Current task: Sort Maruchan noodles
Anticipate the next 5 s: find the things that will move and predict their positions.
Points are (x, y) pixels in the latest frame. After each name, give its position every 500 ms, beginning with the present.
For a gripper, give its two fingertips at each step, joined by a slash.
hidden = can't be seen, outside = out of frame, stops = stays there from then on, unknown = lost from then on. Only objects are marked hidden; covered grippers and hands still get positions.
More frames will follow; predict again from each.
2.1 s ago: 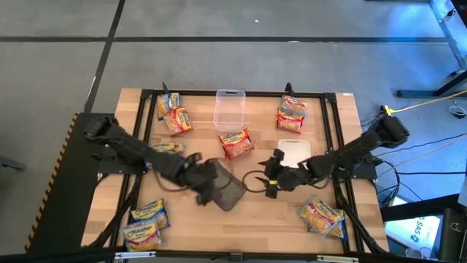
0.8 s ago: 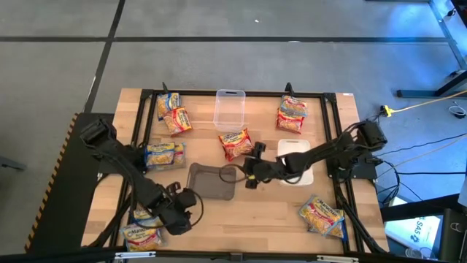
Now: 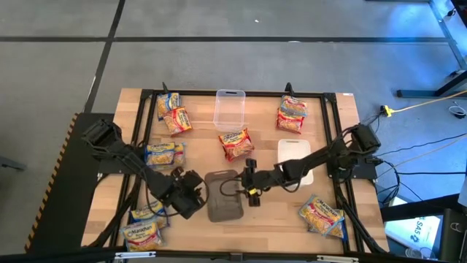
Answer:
robot's left gripper: (197, 182)/(201, 188) (208, 180)/(212, 187) (202, 163)/(205, 170) (214, 144)/(217, 150) (220, 146)/(223, 152) (224, 145)/(227, 151) (227, 147)/(229, 153) (225, 144)/(228, 151) (224, 147)/(226, 153) (224, 145)/(226, 151) (228, 143)/(230, 150)
robot's right gripper: (235, 192)/(235, 180) (237, 192)/(237, 180) (249, 157)/(252, 147) (249, 139)/(253, 132) (242, 145)/(246, 140) (235, 145)/(239, 141) (234, 145)/(237, 140) (236, 145)/(240, 139) (240, 142)/(246, 134) (236, 151)/(240, 144) (233, 154)/(234, 146)

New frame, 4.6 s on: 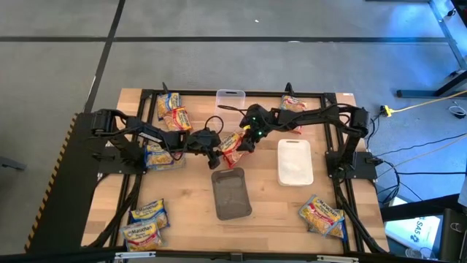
red Maruchan noodle packet: (233, 148) (240, 154) (247, 160) (248, 161) (248, 162) (247, 162) (239, 169) (231, 176) (229, 178) (231, 175) (232, 175)
robot's left gripper: (224, 146)/(226, 152) (228, 143)/(231, 149) (228, 143)/(230, 150) (227, 144)/(229, 150) (227, 144)/(229, 150) (227, 144)/(229, 150) (216, 143)/(218, 150) (203, 167)/(205, 174) (212, 175)/(213, 183) (215, 171)/(217, 178) (215, 171)/(217, 178)
robot's right gripper: (235, 152)/(238, 144) (233, 155)/(234, 148) (239, 153)/(240, 148) (251, 169)/(251, 155) (252, 173)/(252, 159) (252, 171)/(252, 160) (254, 160)/(255, 156) (240, 177)/(239, 172) (235, 181)/(235, 177) (239, 179)/(239, 175) (242, 180)/(242, 176)

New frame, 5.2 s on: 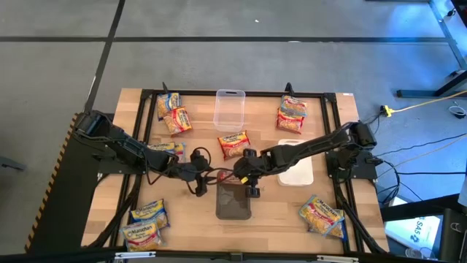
red Maruchan noodle packet: (235, 145) (235, 145) (235, 145) (235, 145) (235, 145) (235, 145) (236, 145) (235, 146) (234, 146) (234, 143) (239, 135)
robot's left gripper: (215, 171)/(217, 178) (215, 171)/(217, 178) (215, 171)/(217, 178) (215, 171)/(217, 178) (210, 165)/(212, 172) (210, 144)/(212, 150) (216, 143)/(218, 149) (220, 144)/(222, 150) (222, 144)/(224, 150) (216, 140)/(219, 146) (216, 132)/(218, 138)
robot's right gripper: (240, 181)/(240, 177) (238, 181)/(239, 177) (237, 177)/(239, 166) (237, 175)/(239, 164) (249, 158)/(251, 147) (249, 139)/(253, 132) (246, 144)/(251, 138) (239, 145)/(245, 140) (233, 150)/(237, 145) (236, 147)/(237, 144) (244, 135)/(245, 131)

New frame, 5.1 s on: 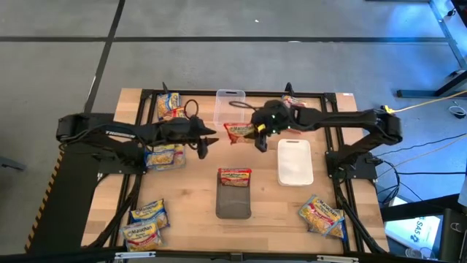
red Maruchan noodle packet: (235, 177) (235, 179) (235, 180) (235, 180) (235, 184) (233, 198) stops
red Maruchan noodle packet: (240, 133) (239, 164) (240, 162) (242, 164) (245, 167) (244, 165) (234, 159) (223, 153) (218, 149) (212, 146) (207, 145)
robot's left gripper: (217, 133)/(219, 139) (224, 139)/(223, 149) (230, 152)/(229, 164) (236, 156)/(235, 168) (245, 164)/(245, 175) (244, 166)/(244, 171) (235, 164)/(235, 169) (218, 155)/(218, 160) (211, 155)/(212, 159) (213, 154)/(214, 162) (219, 183)/(219, 190)
robot's right gripper: (244, 139)/(245, 134) (246, 168)/(245, 162) (245, 159)/(246, 153) (247, 174)/(247, 168) (246, 173)/(247, 167) (246, 173)/(246, 166) (259, 178)/(259, 166) (262, 183)/(263, 171) (258, 188)/(258, 175) (254, 185)/(254, 173) (240, 197)/(239, 184)

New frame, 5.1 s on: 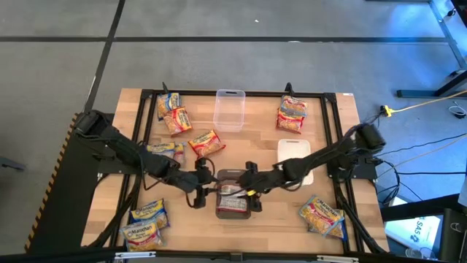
robot's left gripper: (219, 182)/(219, 190) (218, 181)/(219, 189) (218, 180)/(219, 188) (218, 179)/(219, 187) (219, 179)/(219, 188) (219, 180)/(219, 188) (219, 196)/(219, 204) (214, 218)/(213, 226) (228, 220)/(228, 228) (230, 215)/(231, 223) (230, 215)/(231, 223)
robot's right gripper: (237, 198)/(236, 186) (227, 201)/(227, 190) (227, 198)/(227, 193) (228, 195)/(228, 195) (228, 190)/(228, 190) (236, 189)/(236, 187) (236, 196)/(237, 180) (236, 198)/(238, 183) (237, 198)/(240, 183) (242, 206)/(244, 192) (242, 211)/(243, 199)

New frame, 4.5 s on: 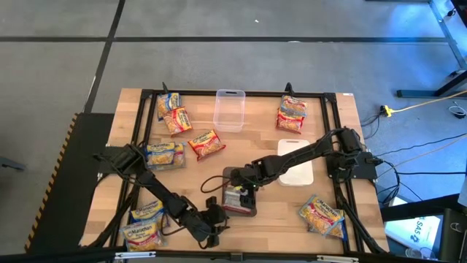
dark gray plastic container: (239, 191) (238, 193) (237, 195) (236, 195) (237, 193) (236, 185) (236, 182) (236, 182) (237, 182) (237, 185) (233, 186)
robot's left gripper: (230, 215)/(231, 223) (230, 215)/(231, 223) (230, 215)/(231, 223) (230, 215)/(231, 223) (230, 214)/(231, 222) (231, 212)/(233, 220) (226, 219)/(226, 228) (225, 218)/(225, 227) (225, 219)/(225, 227) (225, 219)/(225, 227) (220, 219)/(220, 228)
robot's right gripper: (242, 206)/(244, 192) (242, 211)/(243, 199) (239, 213)/(240, 201) (239, 213)/(239, 201) (238, 214)/(238, 202) (239, 201)/(240, 187) (247, 208)/(247, 193) (239, 216)/(238, 203) (238, 208)/(238, 207) (238, 211)/(238, 211) (235, 212)/(235, 212)

